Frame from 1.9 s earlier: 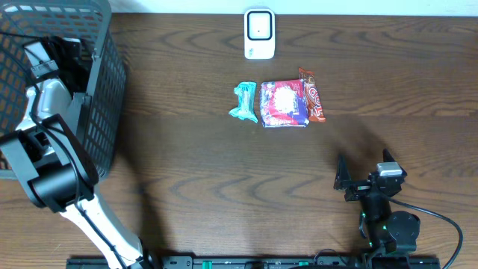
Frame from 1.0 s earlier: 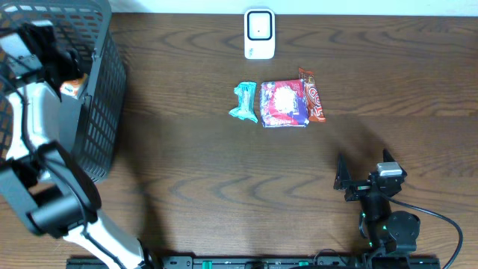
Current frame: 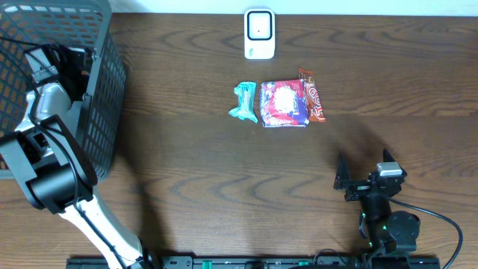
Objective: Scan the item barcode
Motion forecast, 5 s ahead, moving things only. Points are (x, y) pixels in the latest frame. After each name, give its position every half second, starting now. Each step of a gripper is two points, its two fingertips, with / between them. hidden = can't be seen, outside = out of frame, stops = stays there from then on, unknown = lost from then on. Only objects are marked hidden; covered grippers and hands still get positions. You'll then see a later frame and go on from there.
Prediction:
robot's left gripper: (77, 83)/(81, 84) (0, 7)/(6, 5) (156, 26)/(161, 25) (198, 79)/(203, 79) (191, 93)/(224, 90) (180, 90)/(217, 87) (179, 95)/(216, 92) stops
robot's right gripper: (341, 154)/(381, 150) (341, 154)/(381, 150) (341, 154)/(381, 150) (341, 154)/(381, 150) (341, 154)/(381, 150) (341, 154)/(381, 150) (340, 154)/(380, 150) (348, 177)/(383, 146) (348, 124)/(395, 108) (322, 94)/(355, 87) (317, 81)/(339, 80)

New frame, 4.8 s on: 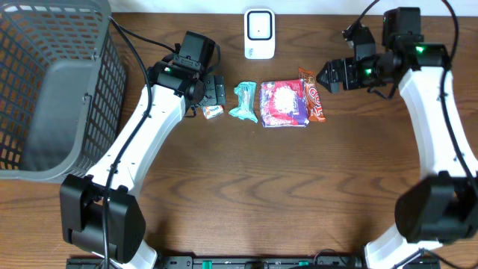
red candy bar: (312, 95) (312, 95) (312, 95) (312, 95) (312, 95) (312, 95) (313, 96) (325, 91) (334, 95) (336, 100) (337, 101)
robot's right gripper: (319, 77)/(348, 73) (311, 95)/(324, 95) (291, 100)/(303, 100) (262, 105)/(278, 104) (298, 82)/(320, 81) (310, 92)/(328, 90) (311, 104)/(316, 103) (333, 93)/(333, 93) (325, 110)/(337, 109) (323, 91)/(343, 88) (322, 92)/(344, 88)

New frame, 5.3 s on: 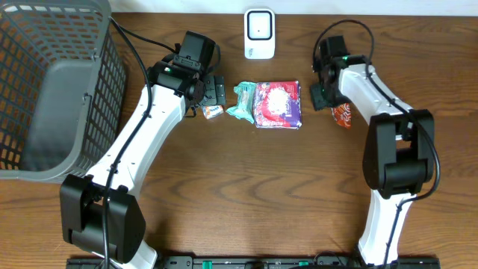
red candy bar: (338, 102) (332, 105) (329, 105) (329, 103) (323, 69) (288, 44) (286, 32) (364, 38) (406, 59) (433, 75) (437, 77)
robot's right gripper: (318, 104)/(338, 100) (316, 107)/(324, 104) (326, 87)/(350, 83) (323, 108)/(336, 108) (320, 79)/(320, 79) (275, 17)/(275, 17) (264, 32)/(264, 32) (366, 22)/(366, 22) (410, 60)/(410, 60) (429, 78)/(451, 77) (406, 31)/(432, 34)

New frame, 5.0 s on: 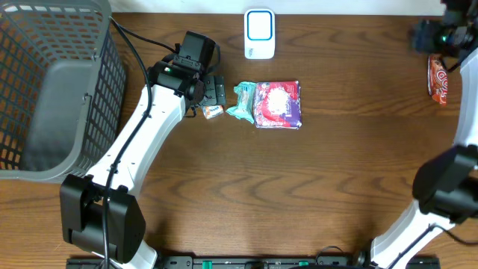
purple and pink pouch: (277, 105) (277, 105) (277, 105) (311, 88) (327, 85) (313, 94) (297, 98) (292, 99) (298, 96) (312, 89) (318, 84)
robot's right gripper: (406, 31)/(432, 34) (301, 74)/(319, 78) (285, 109)/(289, 110) (326, 90)/(326, 90) (343, 79)/(344, 79) (272, 105)/(294, 92) (294, 71)/(327, 62) (314, 86)/(332, 90) (309, 93)/(309, 93) (353, 66)/(353, 66) (301, 89)/(314, 84)

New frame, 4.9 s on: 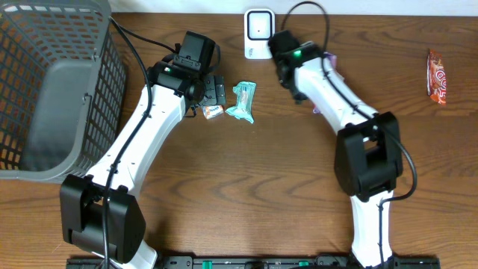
purple and pink pouch: (323, 83) (295, 89) (290, 91) (291, 92) (272, 47) (273, 21) (350, 27) (393, 53) (411, 75) stops
robot's right gripper: (319, 86)/(323, 84) (285, 56)/(322, 50) (308, 76)/(337, 83) (298, 101)/(300, 102) (289, 37)/(289, 37) (266, 28)/(266, 28) (392, 31)/(392, 31) (405, 67)/(406, 67) (423, 75)/(447, 80) (331, 43)/(347, 47) (244, 83)/(260, 84)

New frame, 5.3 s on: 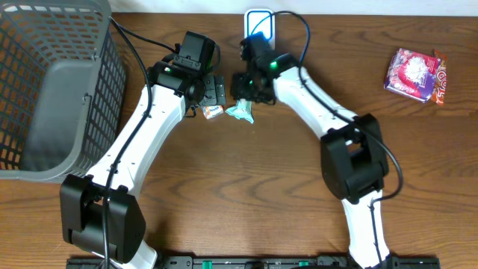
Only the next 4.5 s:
teal wrapped packet: (243, 102) (249, 102) (287, 90) (300, 86) (279, 50) (255, 26) hidden (457, 79) (453, 99) (451, 108)
robot's right gripper: (232, 95)/(249, 96) (251, 102)/(252, 102) (290, 82)/(290, 83) (296, 83)/(296, 85) (275, 55)/(275, 55) (249, 22)/(251, 22) (323, 27)/(325, 27) (457, 74)/(459, 75) (464, 86)/(470, 89) (443, 82)/(460, 89)

